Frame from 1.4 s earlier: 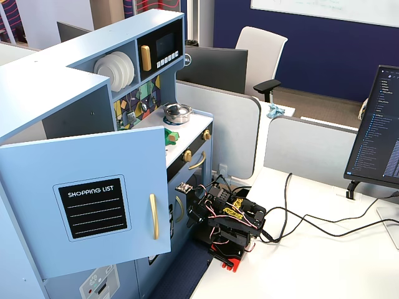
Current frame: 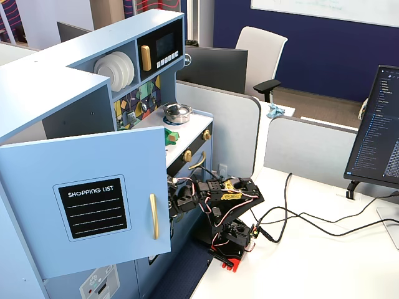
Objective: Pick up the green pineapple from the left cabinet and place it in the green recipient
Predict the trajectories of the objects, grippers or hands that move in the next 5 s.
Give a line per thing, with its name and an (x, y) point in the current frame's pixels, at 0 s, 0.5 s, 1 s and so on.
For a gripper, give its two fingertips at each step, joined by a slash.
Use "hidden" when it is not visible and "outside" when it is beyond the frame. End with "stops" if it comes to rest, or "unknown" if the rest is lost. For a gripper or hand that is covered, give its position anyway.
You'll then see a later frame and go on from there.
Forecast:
black robot gripper: (153, 219)/(153, 215) (143, 219)/(141, 211) (132, 220)/(130, 207) (120, 221)/(118, 207) (110, 222)/(108, 209) (103, 221)/(102, 212) (114, 219)/(112, 210) (129, 216)/(127, 208) (139, 191)/(140, 183) (138, 169)/(141, 162) (131, 155)/(136, 148)

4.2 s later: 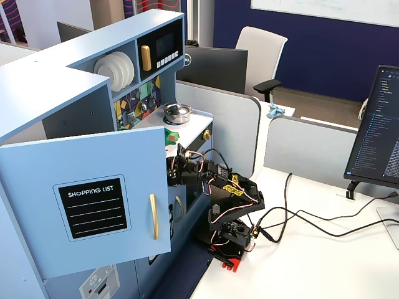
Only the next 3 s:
black robot gripper: (143, 178)/(145, 171) (135, 164)/(139, 157) (128, 149)/(134, 143) (126, 143)/(134, 137) (132, 152)/(141, 142) (150, 170)/(155, 162) (172, 213)/(174, 210)

